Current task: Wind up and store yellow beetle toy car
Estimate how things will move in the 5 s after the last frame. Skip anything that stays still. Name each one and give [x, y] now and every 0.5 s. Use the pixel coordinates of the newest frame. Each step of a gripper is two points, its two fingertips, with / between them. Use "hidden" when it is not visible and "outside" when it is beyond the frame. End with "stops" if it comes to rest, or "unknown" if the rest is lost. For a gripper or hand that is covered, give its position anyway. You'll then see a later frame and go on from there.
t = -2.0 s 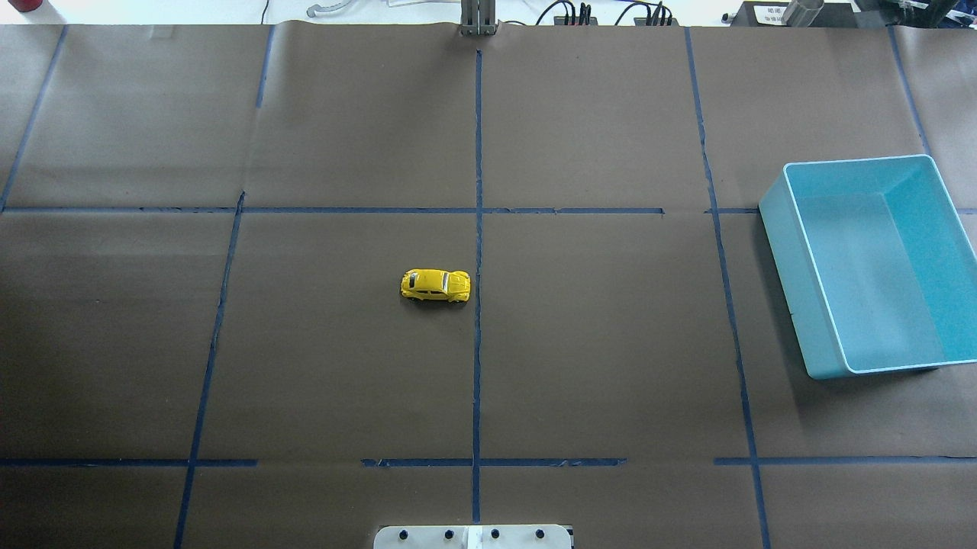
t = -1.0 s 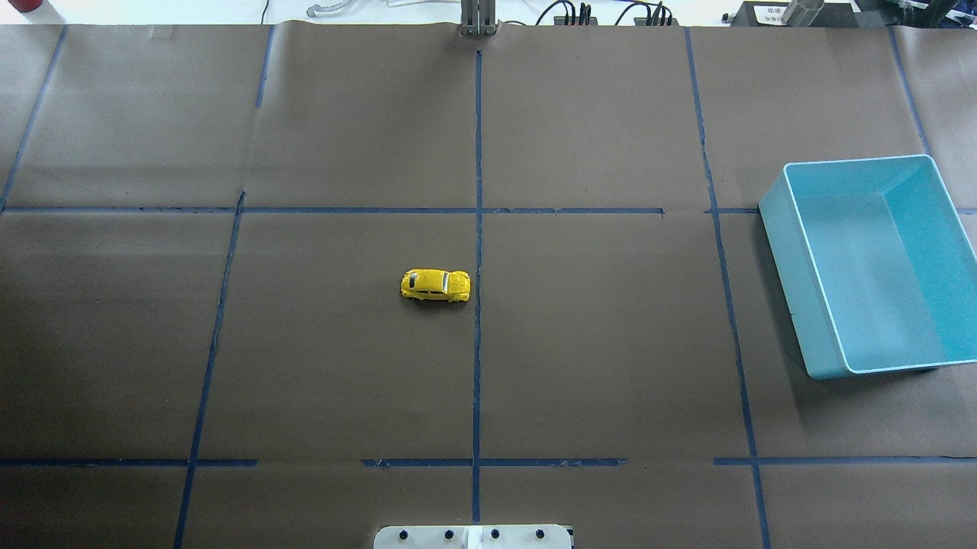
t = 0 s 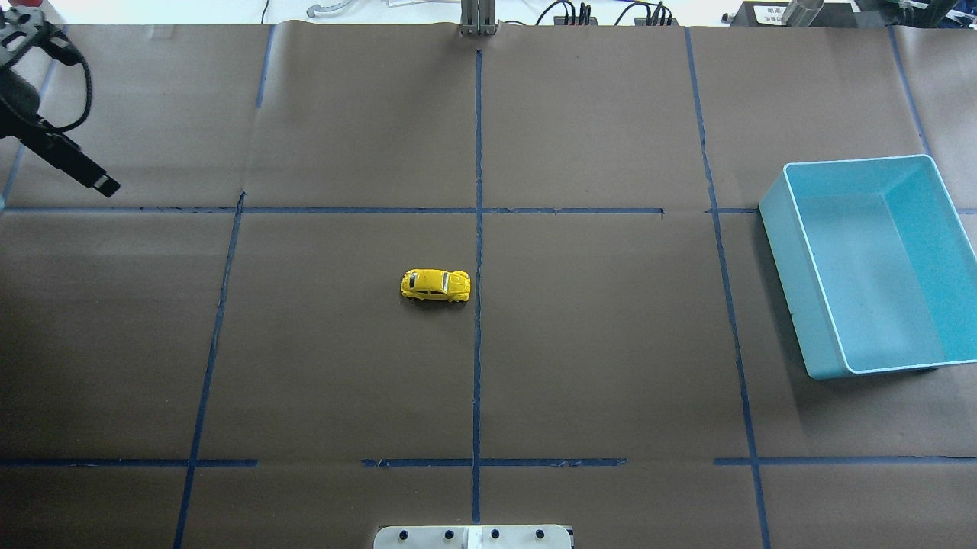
yellow beetle toy car: [435, 285] [435, 285] [435, 285] [435, 285] [435, 285] [435, 285] [435, 285] [435, 285] [438, 282] [445, 270] [456, 261]
robot's left gripper: [77, 160]/[115, 191] [258, 191]/[282, 234] [401, 225]/[419, 279] [471, 219]/[473, 274] [475, 233]/[468, 287] [453, 246]/[446, 298] [442, 254]/[436, 305] [451, 264]/[445, 315] [454, 279]/[451, 307] [455, 262]/[452, 290] [485, 247]/[484, 276]

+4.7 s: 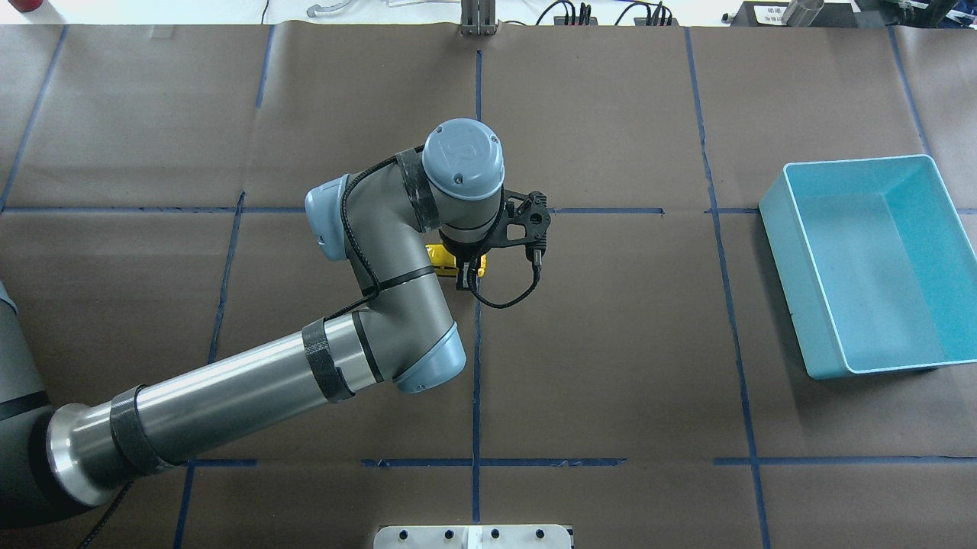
yellow beetle toy car: [452, 261] [460, 262] [469, 263] [476, 266] [480, 271] [486, 273] [487, 274] [484, 274] [479, 274] [472, 274] [464, 273]
robot's left gripper: [468, 252]/[466, 281] [495, 245]/[495, 275] [496, 249]/[497, 278] [493, 253]/[494, 282] [497, 259]/[498, 287] [504, 261]/[505, 289] [504, 262]/[506, 290] [502, 262]/[503, 290] [497, 263]/[498, 291] [491, 263]/[492, 291] [484, 261]/[485, 289]

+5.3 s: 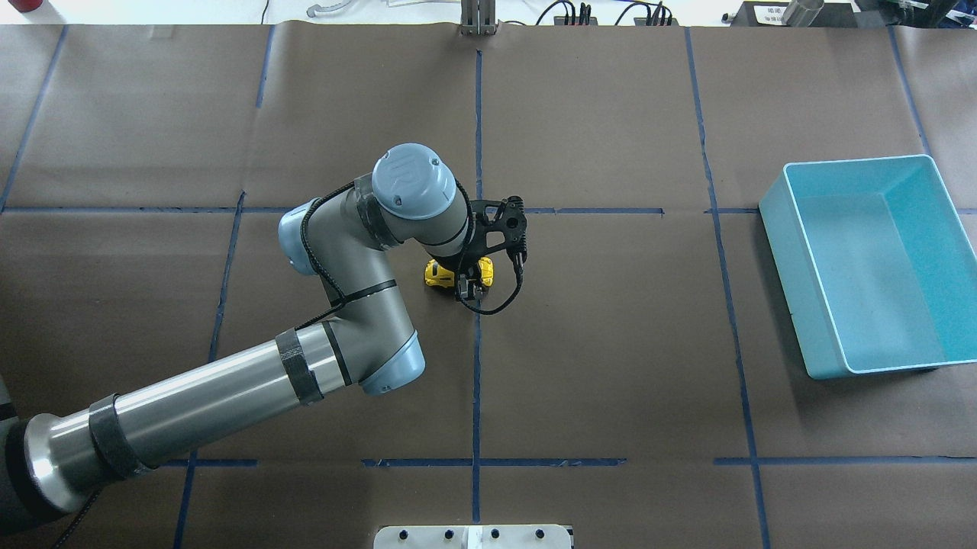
yellow beetle toy car: [459, 273] [444, 276] [424, 280] [405, 283] [393, 286] [419, 289] [531, 294] [645, 298] [737, 302] stops
robot's left gripper: [479, 262]/[480, 289] [466, 264]/[467, 292] [446, 269]/[446, 298] [427, 272]/[427, 300] [414, 275]/[414, 303] [413, 273]/[412, 310] [412, 264]/[410, 316] [407, 263]/[405, 315] [404, 260]/[402, 312] [343, 200]/[350, 252] [262, 166]/[277, 214]

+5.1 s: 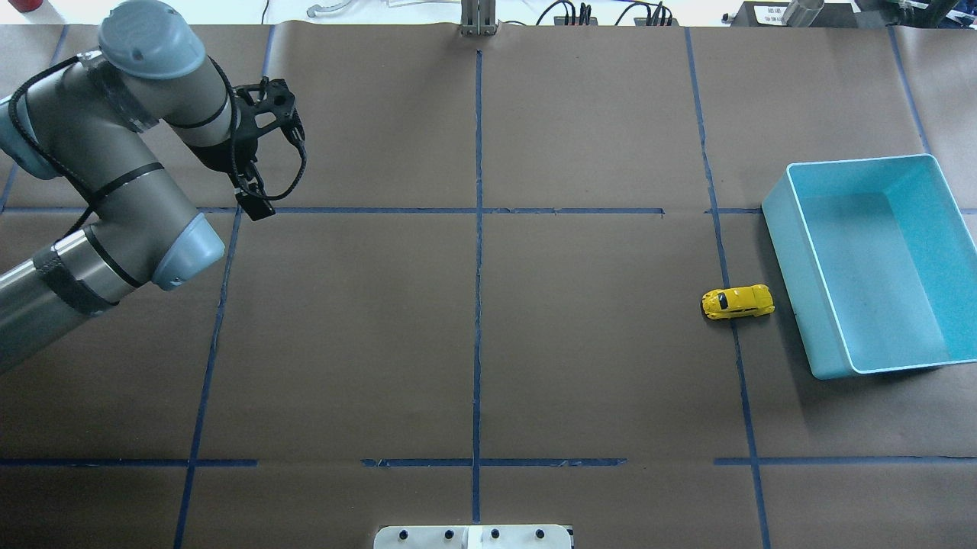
robot's left gripper: [252, 164]/[268, 212] [151, 138]/[179, 181] outside outside outside outside outside outside stops
robot's right gripper: outside outside [952, 217]/outside [890, 232]/[920, 189] [852, 257]/[860, 200] [808, 295]/[803, 233] [779, 299]/[772, 242] [761, 310]/[752, 256] [748, 329]/[736, 275] [741, 336]/[728, 284] [740, 337]/[728, 286]

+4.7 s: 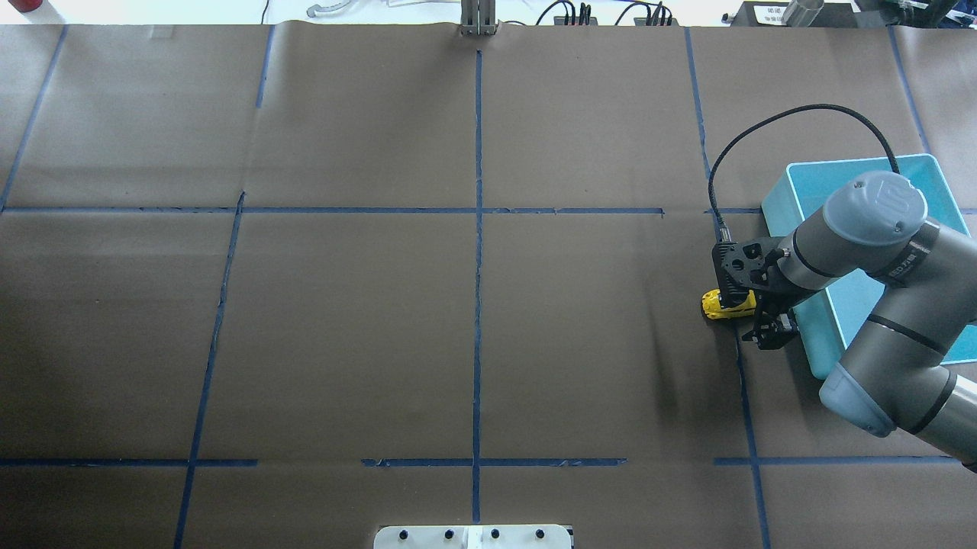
yellow beetle toy car: [737, 302] [736, 309] [752, 294] [818, 274] [891, 274] [897, 277] [867, 286] [856, 295] stops
robot's right gripper: [741, 337]/[728, 285] [733, 324]/[726, 298] [739, 314]/[733, 287] [809, 286]/[803, 255] [913, 292]/[903, 262] [896, 291]/[889, 264] [864, 301]/[857, 275] [856, 310]/[846, 272] [883, 297]/[871, 243] outside outside

